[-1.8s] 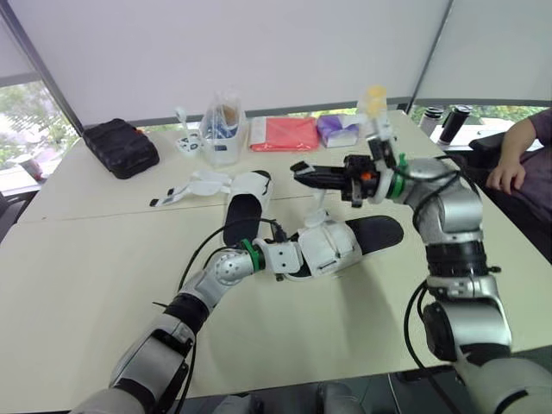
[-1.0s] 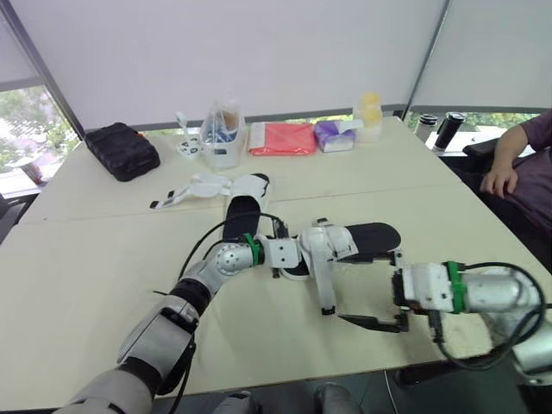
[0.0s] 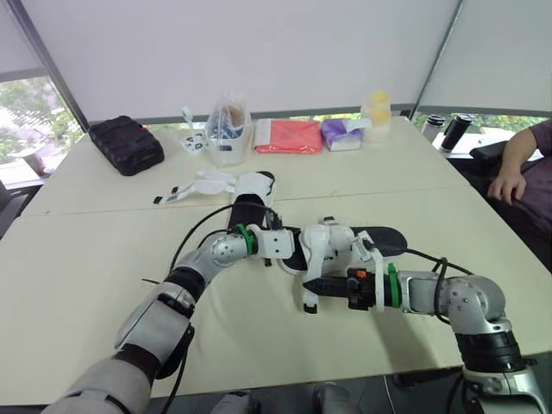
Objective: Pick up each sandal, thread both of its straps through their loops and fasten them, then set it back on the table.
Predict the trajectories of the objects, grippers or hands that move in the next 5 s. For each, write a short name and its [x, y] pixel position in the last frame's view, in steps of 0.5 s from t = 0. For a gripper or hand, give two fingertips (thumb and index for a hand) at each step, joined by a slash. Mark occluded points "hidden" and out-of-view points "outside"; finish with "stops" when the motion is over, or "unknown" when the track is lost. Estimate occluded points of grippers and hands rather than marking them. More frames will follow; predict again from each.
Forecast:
right gripper: [303, 285]/[304, 283] [316, 243]/[317, 241] [316, 244]/[317, 241] [317, 245]/[318, 242] [317, 246]/[318, 243] [317, 247]/[318, 245] [317, 252]/[318, 250] [319, 259]/[319, 254] [319, 259]/[319, 252] [317, 246]/[318, 242] [316, 236]/[317, 233]
human hand: [517, 199]/[510, 204] [526, 206]/[518, 211] [526, 205]/[519, 210] [527, 203]/[520, 209] [525, 201]/[519, 207] [522, 197]/[514, 203] [518, 194]/[511, 200] [519, 196]/[512, 202] stops

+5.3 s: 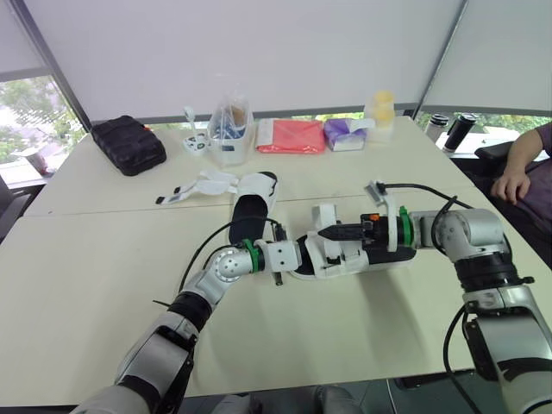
right gripper: [317, 234]/[318, 231] [314, 241]/[315, 239] [310, 228]/[310, 225] [313, 236]/[313, 234] [316, 244]/[317, 241] [319, 255]/[319, 253] [332, 267]/[336, 259] [344, 275]/[353, 259] [331, 282]/[340, 267] [326, 287]/[337, 271] [327, 292]/[340, 273]

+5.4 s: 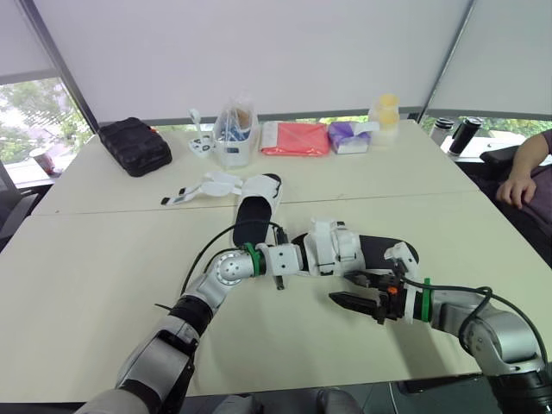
right gripper: [328, 295]/[342, 275] [317, 288]/[332, 268] [315, 282]/[329, 264] [317, 275]/[332, 262] [317, 287]/[328, 278] [315, 310]/[319, 305] [315, 297]/[317, 294] [316, 259]/[318, 257] [317, 222]/[320, 220] [317, 207]/[334, 191] [299, 222]/[304, 214]

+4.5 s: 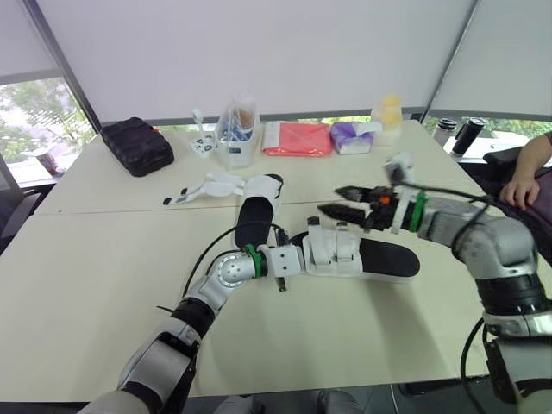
white sandal with black insole: [354, 255] [356, 257] [358, 251] [355, 252] [351, 252] [346, 249] [342, 248] [337, 243] [403, 185] [411, 210] [412, 213]
left gripper: [333, 254]/[333, 257] [335, 254]/[335, 257] [335, 254]/[335, 257] [334, 254]/[334, 257] [320, 253]/[320, 256] [288, 252]/[288, 255] [267, 247]/[267, 250] [260, 244]/[260, 247] [265, 223]/[265, 226] [268, 219]/[268, 222] [242, 197]/[257, 216]
right gripper: [317, 207]/[334, 191] [299, 222]/[304, 214] [308, 205]/[310, 203] [315, 220]/[319, 216] [322, 233]/[327, 226] [345, 242]/[346, 238] [329, 236]/[329, 233] [319, 232]/[321, 229] [391, 166]/[393, 164] [402, 188]/[407, 186] [356, 214]/[379, 210]
human hand: [530, 204]/[524, 210] [535, 205]/[528, 211] [535, 204]/[528, 210] [533, 203]/[526, 209] [530, 202]/[523, 208] [525, 195]/[518, 201] [520, 192]/[513, 197] [519, 191]/[511, 197] [511, 185]/[505, 191] stops

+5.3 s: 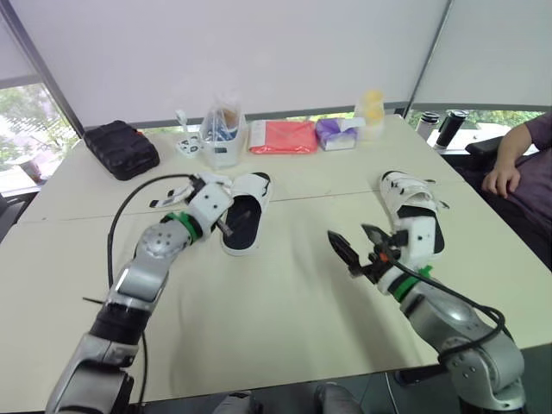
white sandal with black insole: [251, 210] [251, 210] [255, 215] [266, 246] [278, 290] [276, 289] [273, 289] [271, 289] [271, 289] [268, 289] [263, 290]
left gripper: [226, 184]/[250, 213] [244, 168]/[267, 186] [259, 182]/[269, 191] [281, 223]/[283, 226] [303, 265]/[304, 268] [286, 253]/[287, 270] [210, 223]/[227, 260] [212, 204]/[236, 211] [212, 214]/[237, 220] [213, 220]/[239, 227] [216, 225]/[241, 233]
right gripper: [328, 230]/[361, 224] [314, 216]/[348, 204] [324, 228]/[356, 213] [336, 249]/[361, 227] [344, 270]/[363, 242] [344, 278]/[356, 256] [343, 280]/[345, 277] [326, 282]/[327, 279] [314, 289]/[314, 286] [302, 293]/[302, 289] [294, 295]/[294, 291]
human hand: [511, 191]/[504, 198] [522, 192]/[514, 198] [521, 192]/[514, 198] [520, 192]/[513, 198] [520, 193]/[513, 199] [519, 193]/[512, 199] [514, 191]/[507, 198] [511, 190]/[503, 196] [499, 182]/[489, 187] [473, 170]/[462, 171] [448, 163]/[437, 160]

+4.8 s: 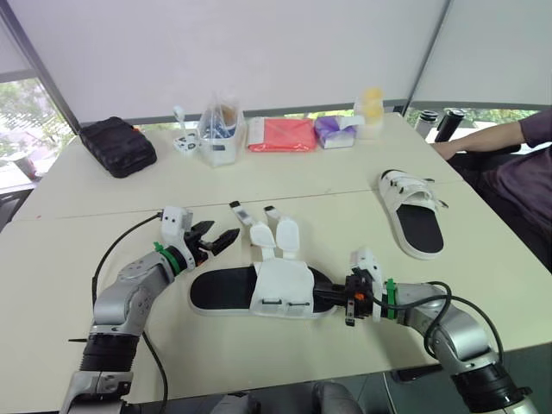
left gripper: [215, 221]/[241, 229] [217, 232]/[241, 241] [245, 232]/[258, 238] [265, 227]/[270, 229] [256, 204]/[261, 206] [260, 201]/[261, 204] [275, 228]/[277, 230] [271, 250]/[268, 255] [244, 229]/[248, 239] [207, 199]/[225, 214] [220, 230]/[234, 240]
right gripper: [296, 292]/[296, 288] [292, 299]/[292, 296] [292, 299]/[292, 296] [292, 299]/[292, 296] [290, 298]/[290, 295] [290, 298]/[290, 295] [290, 296]/[290, 292] [291, 292]/[291, 289] [290, 288]/[290, 285] [288, 284]/[288, 280] [288, 283]/[288, 279]
human hand: [445, 160]/[433, 156] [452, 169]/[443, 166] [474, 194]/[462, 188] [496, 219]/[482, 211] [517, 240]/[506, 235] [527, 233]/[515, 230] outside outside outside outside outside

